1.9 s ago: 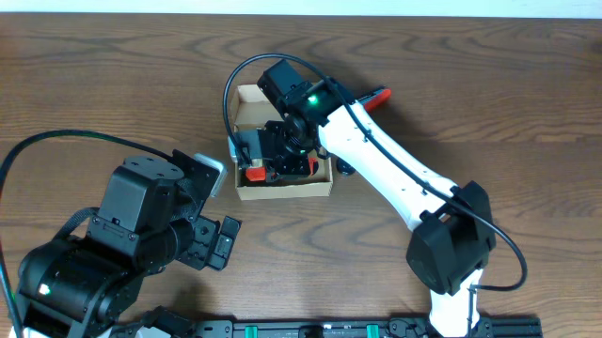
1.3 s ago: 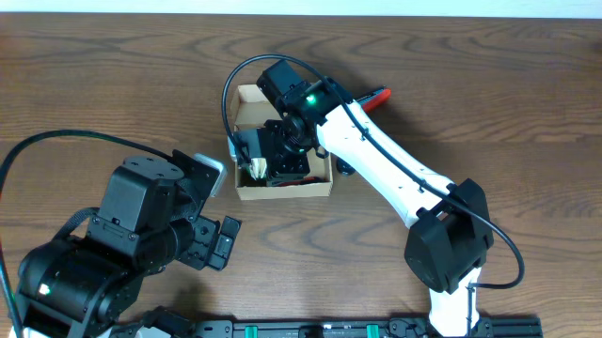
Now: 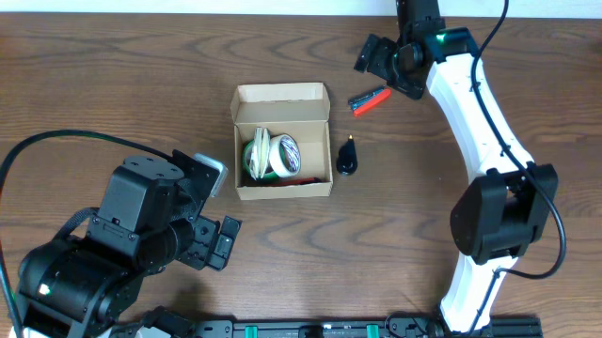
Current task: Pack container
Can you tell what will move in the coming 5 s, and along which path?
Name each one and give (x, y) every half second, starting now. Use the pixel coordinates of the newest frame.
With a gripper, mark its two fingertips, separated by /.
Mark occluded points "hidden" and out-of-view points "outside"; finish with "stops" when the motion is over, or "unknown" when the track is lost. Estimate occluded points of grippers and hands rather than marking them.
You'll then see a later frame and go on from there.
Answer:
red and black stapler: (370, 100) (370, 100) (370, 100) (370, 100) (370, 102) (372, 106) (375, 109) (362, 120) (342, 136) (321, 152) (319, 158)
robot's right gripper: (360, 62)/(398, 83) (364, 60)/(398, 85) (359, 81)/(389, 105) (359, 90)/(386, 113) (363, 95)/(383, 114) (367, 101)/(382, 114) (373, 107)/(380, 112) (357, 78)/(366, 80) (305, 130)/(315, 125) (309, 152)/(318, 148) (314, 152)/(323, 151)

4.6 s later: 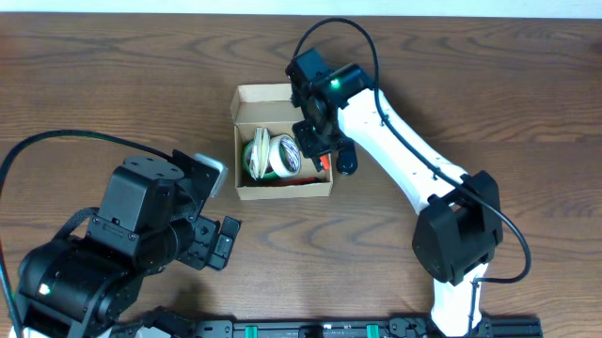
robot's right gripper: (311, 152)/(320, 149) (314, 152)/(323, 151) (306, 153)/(329, 151) (328, 141)/(361, 143) (357, 144)/(387, 147) (337, 151)/(377, 152) (335, 154)/(374, 154) (337, 160)/(374, 159) (347, 160)/(371, 158) (352, 159)/(368, 158) (357, 156)/(374, 155)

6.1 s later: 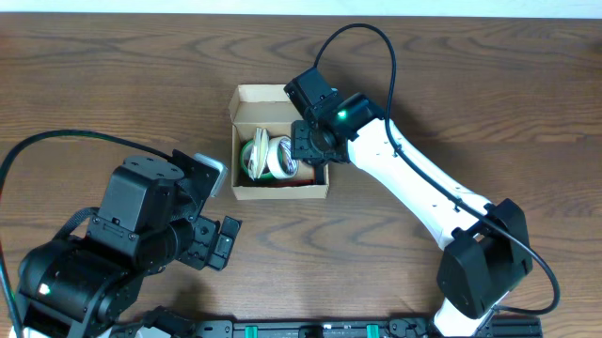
cardboard box: (280, 144) (280, 144) (280, 144) (280, 144) (280, 144) (280, 144) (280, 144) (281, 138) (285, 115) (283, 117) (282, 135)
red utility knife: (284, 183) (284, 183) (284, 183) (284, 183) (284, 183) (284, 183) (284, 183) (283, 181) (285, 171) (285, 171) hidden
black correction tape dispenser: (314, 152) (308, 158) (303, 164) (302, 165) (302, 165) (302, 165) (302, 165) (303, 164) (306, 156) (306, 156) hidden
white tape roll: (282, 157) (282, 157) (282, 157) (282, 157) (282, 157) (282, 157) (282, 157) (283, 155) (286, 145) (286, 146) hidden
green tape roll: (260, 161) (260, 161) (260, 161) (260, 161) (260, 161) (260, 161) (260, 161) (261, 158) (264, 147) (263, 148) hidden
small pale notepad: (258, 154) (258, 154) (258, 154) (258, 154) (258, 154) (258, 154) (258, 154) (259, 150) (262, 140) (262, 141) hidden
robot's left gripper: (186, 199)/(237, 225) (186, 199)/(237, 225) (187, 192)/(239, 218) (219, 153)/(268, 178) (201, 115)/(248, 125) (219, 108)/(220, 108) (215, 116)/(216, 116) (240, 111)/(241, 110) (243, 93)/(244, 93) (242, 85)/(242, 85) (235, 76)/(236, 76)
robot's right gripper: (298, 147)/(325, 149) (298, 141)/(327, 142) (351, 119)/(351, 119) (368, 127)/(368, 127) (362, 133)/(362, 133) (364, 129)/(364, 129) (338, 126)/(338, 126) (323, 115)/(323, 115) (321, 98)/(321, 98) stops

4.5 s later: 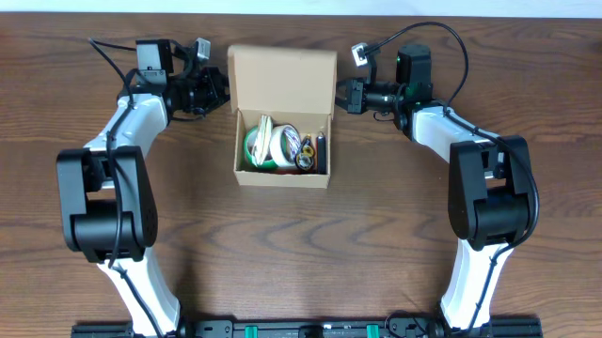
cardboard box: (283, 117) (282, 135) (281, 148) (282, 149) (282, 150) (279, 152) (271, 154) stops
robot's left gripper: (242, 85)/(242, 85) (235, 76)/(236, 76) (243, 131)/(244, 131) (250, 149)/(251, 149) (249, 156)/(250, 156) (248, 159)/(249, 159) (224, 180)/(225, 180) (201, 233)/(202, 234) (176, 251)/(223, 252) (176, 253)/(222, 250) (137, 235)/(187, 227)
robot's right gripper: (321, 91)/(321, 91) (319, 94)/(319, 94) (323, 128)/(323, 128) (313, 167)/(313, 167) (313, 173)/(313, 173) (313, 172)/(313, 172) (345, 145)/(345, 145) (366, 191)/(366, 191) (347, 228)/(387, 215) (344, 228)/(385, 222) (342, 230)/(383, 225)

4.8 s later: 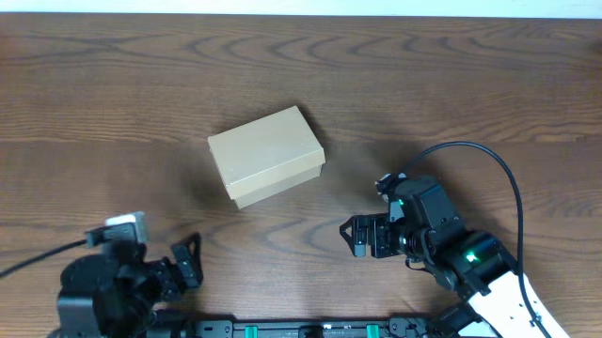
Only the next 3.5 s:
robot's left gripper: (148, 243)/(199, 237) (147, 231)/(192, 224) (158, 234)/(200, 226) stops
robot's right gripper: (343, 229)/(384, 224) (342, 230)/(383, 226) (342, 230)/(383, 226) (342, 230)/(383, 226) (351, 226)/(393, 211) (356, 236)/(395, 218) stops

